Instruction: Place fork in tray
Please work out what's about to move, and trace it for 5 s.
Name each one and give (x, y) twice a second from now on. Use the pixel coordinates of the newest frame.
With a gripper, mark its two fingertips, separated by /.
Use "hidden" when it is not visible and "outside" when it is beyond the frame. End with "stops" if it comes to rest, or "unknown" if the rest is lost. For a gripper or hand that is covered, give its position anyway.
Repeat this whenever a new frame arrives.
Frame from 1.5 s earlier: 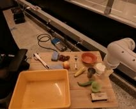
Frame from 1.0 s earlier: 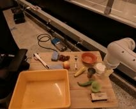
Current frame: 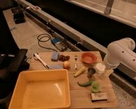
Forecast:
robot's right gripper: (106, 76)/(103, 64) (104, 73)/(99, 60) (95, 69)/(87, 56) (94, 68)/(87, 56) (88, 64)/(80, 53) (79, 61)/(71, 51) (79, 61)/(70, 51) (77, 61)/(69, 53) (78, 62)/(71, 55) (78, 63)/(71, 55) (79, 65)/(72, 58)

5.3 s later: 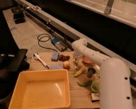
metal fork: (76, 62) (76, 62) (76, 63) (75, 63) (75, 62) (72, 58) (71, 51) (69, 56) (66, 68) (62, 78) (60, 84)
red-yellow apple: (66, 65) (66, 65) (66, 65) (66, 65) (66, 64) (64, 62) stops
red bowl: (89, 58) (89, 58) (90, 59) (91, 59) (91, 60) stops
robot's right gripper: (79, 65)/(72, 58) (79, 64)/(72, 58) (77, 64)/(74, 60) (76, 63)/(75, 62) (76, 63)/(75, 62) (74, 57)/(74, 56) (73, 49)/(72, 48) (71, 55)/(71, 54) (68, 66)/(67, 65) (63, 78)/(62, 77) (62, 78)/(61, 78)

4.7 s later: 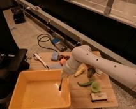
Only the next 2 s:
metal fork: (61, 81) (60, 85) (58, 89) (57, 93) (56, 95)
robot's right gripper: (62, 78)/(61, 78) (61, 79)/(60, 79) (60, 88)/(54, 86) (61, 89)/(47, 86) (61, 89)/(46, 86)

